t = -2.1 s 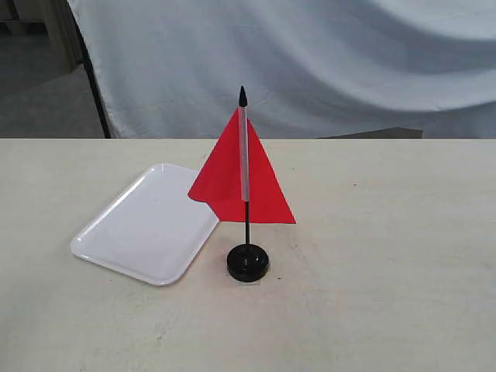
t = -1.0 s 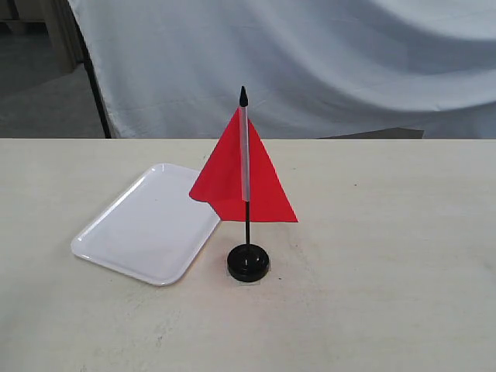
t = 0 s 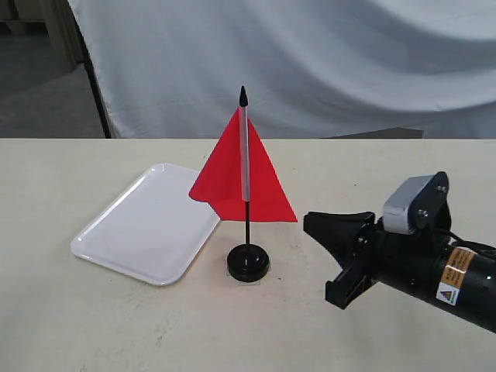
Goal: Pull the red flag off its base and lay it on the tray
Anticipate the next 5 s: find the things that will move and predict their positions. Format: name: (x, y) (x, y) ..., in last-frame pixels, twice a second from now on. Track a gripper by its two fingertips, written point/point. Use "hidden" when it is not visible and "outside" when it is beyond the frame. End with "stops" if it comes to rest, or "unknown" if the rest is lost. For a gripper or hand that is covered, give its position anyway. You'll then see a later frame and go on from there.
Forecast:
red flag on black pole: (243, 177) (243, 177) (243, 177) (236, 158) (227, 134) (192, 102) (153, 195) (154, 217) (152, 207) (151, 203) (151, 201)
robot's right gripper: (315, 198)/(315, 198) (284, 211)/(337, 177) (252, 182)/(297, 146) (216, 201)/(241, 175) (230, 175)/(231, 173) (196, 99)/(198, 96) (176, 175)/(175, 173) (178, 192)/(177, 189) (184, 205)/(172, 174) (172, 177)/(167, 141) (192, 175)/(192, 174)

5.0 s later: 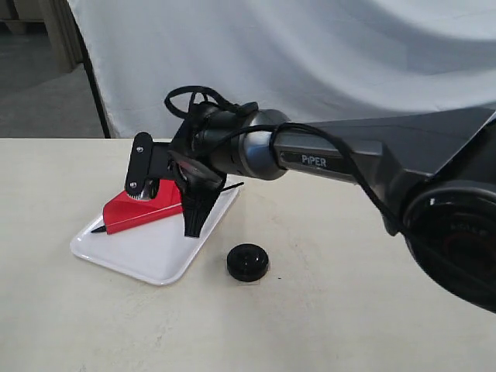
robot's right gripper: (192, 175)/(192, 174) (272, 144)/(272, 144) outside outside outside outside outside outside outside stops

